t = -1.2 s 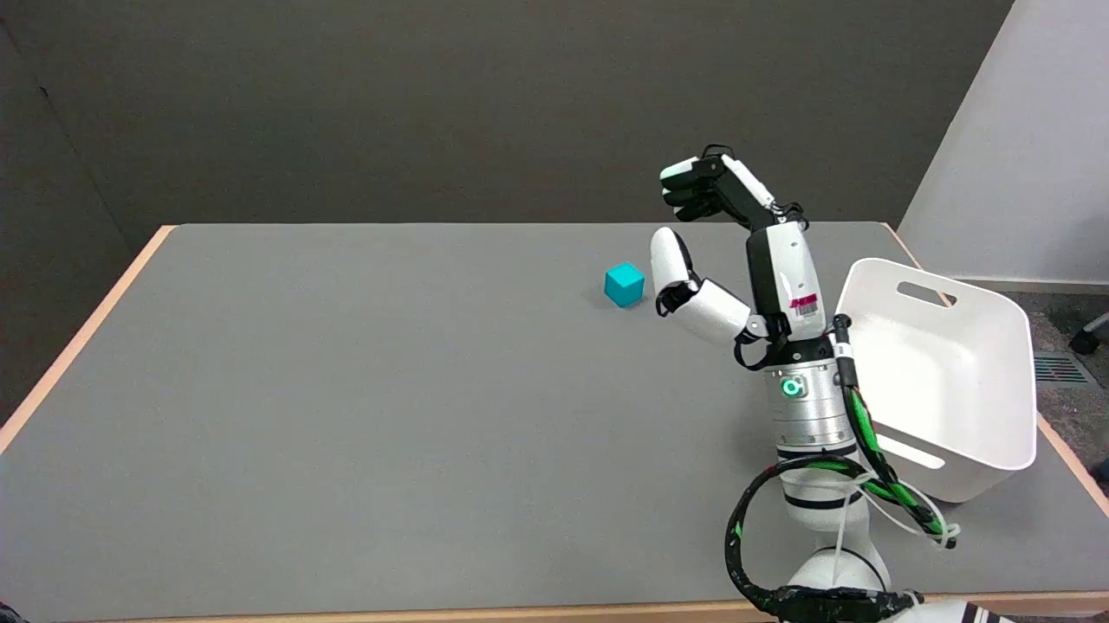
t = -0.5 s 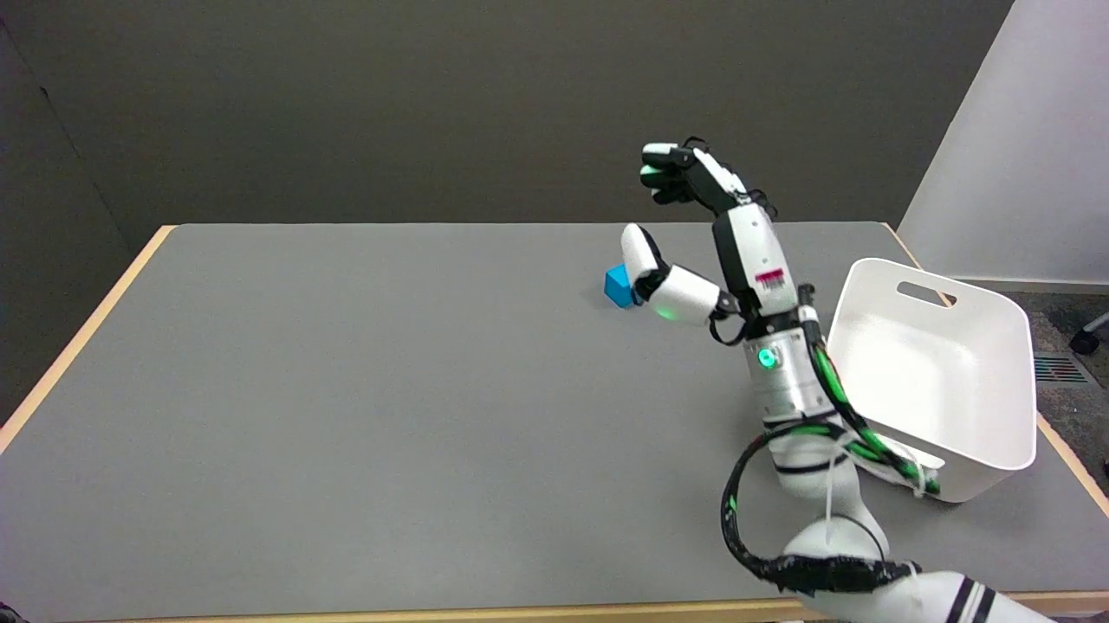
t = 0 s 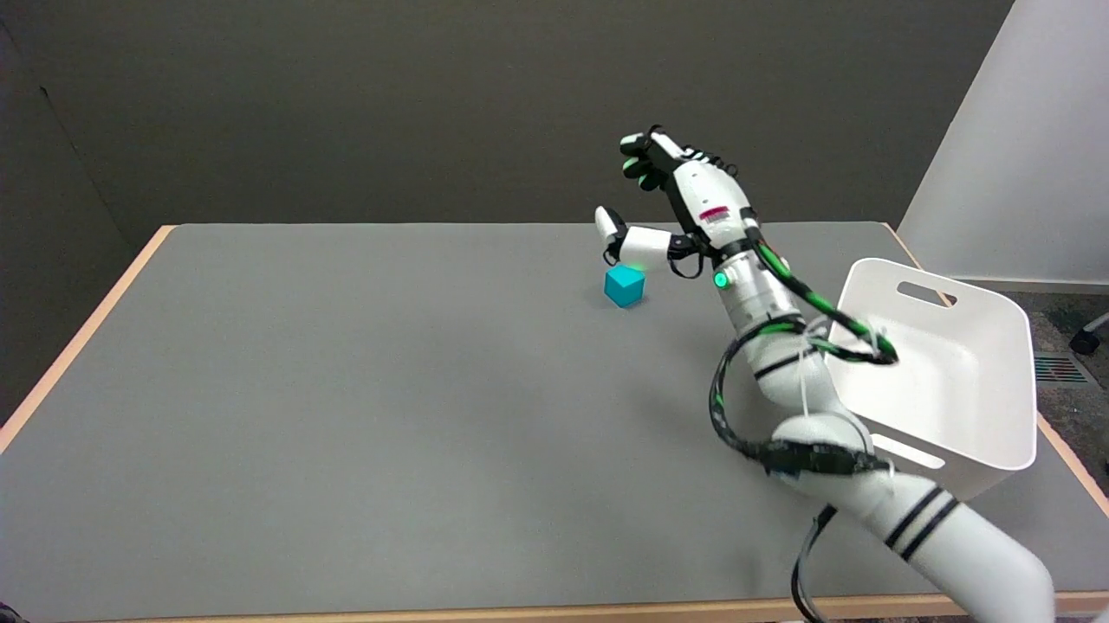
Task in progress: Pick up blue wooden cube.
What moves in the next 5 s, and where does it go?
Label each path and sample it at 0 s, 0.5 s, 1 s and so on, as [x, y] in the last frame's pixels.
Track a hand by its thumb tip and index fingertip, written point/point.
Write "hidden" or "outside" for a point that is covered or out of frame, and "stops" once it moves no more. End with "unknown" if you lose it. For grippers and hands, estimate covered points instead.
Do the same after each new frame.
five-fingered robot hand: [600, 209]/[622, 142] [609, 232]/[629, 178] [628, 279]/[648, 228] [622, 287]/[641, 238] [619, 289]/[637, 241] [646, 265]/[669, 221] [642, 269]/[671, 233] [610, 275]/[644, 240] [597, 275]/[638, 238] [585, 270]/[634, 232] [581, 275]/[629, 235]

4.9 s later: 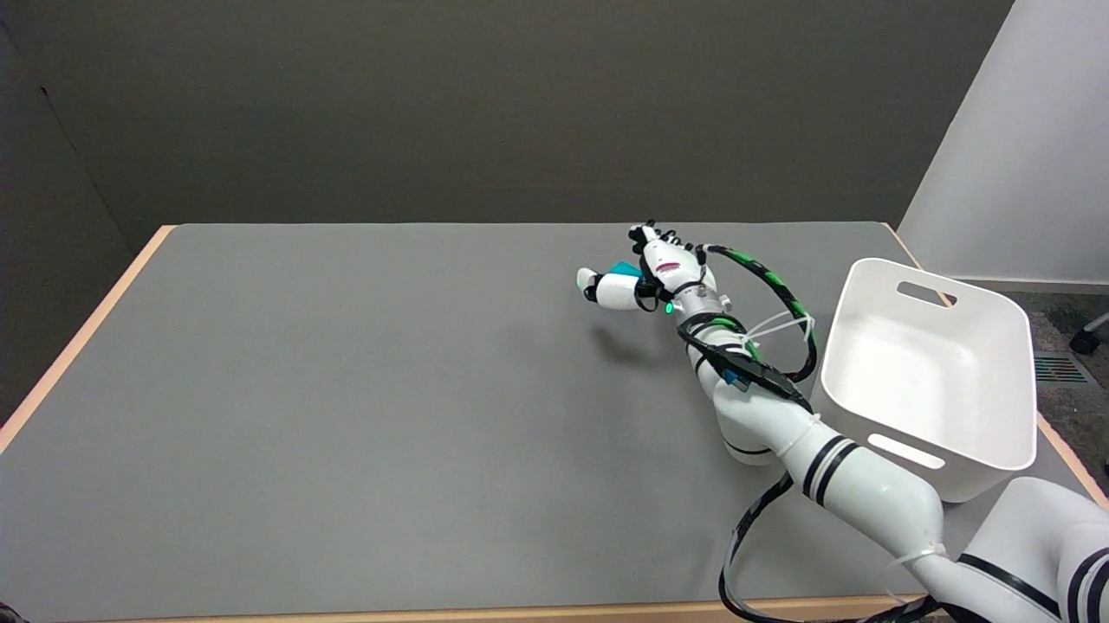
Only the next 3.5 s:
blue wooden cube: [624, 286] [624, 286] [624, 286] [624, 286] [623, 286] [620, 287] [613, 276] [607, 265]
five-fingered robot hand: [580, 273]/[629, 234] [584, 282]/[629, 241] [581, 281]/[625, 234] [590, 294]/[622, 238] [597, 300]/[621, 244] [600, 303]/[615, 260] [588, 287]/[604, 249] [577, 272]/[593, 239]

